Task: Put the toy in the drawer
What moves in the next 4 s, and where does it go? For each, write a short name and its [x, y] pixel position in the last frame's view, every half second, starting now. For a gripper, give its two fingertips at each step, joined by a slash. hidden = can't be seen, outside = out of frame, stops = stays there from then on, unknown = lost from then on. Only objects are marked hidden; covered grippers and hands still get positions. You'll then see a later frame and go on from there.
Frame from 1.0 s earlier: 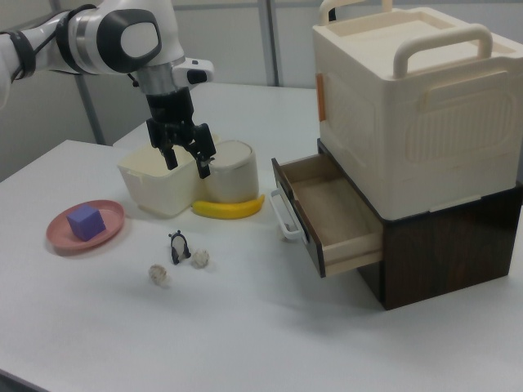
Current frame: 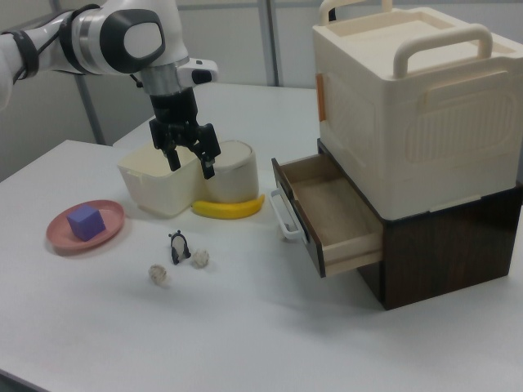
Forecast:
black and white toy: [179, 247] [179, 247] [178, 246] [177, 246] [176, 246] [229, 209] [285, 171] [310, 184] [329, 209]
robot gripper: [176, 169]/[209, 177] [168, 182]/[208, 186] [167, 206]/[202, 206] [168, 234]/[194, 228] [169, 261]/[187, 250] [225, 229]/[241, 218] [284, 193]/[298, 182] [290, 183]/[317, 175] [285, 179]/[327, 173]

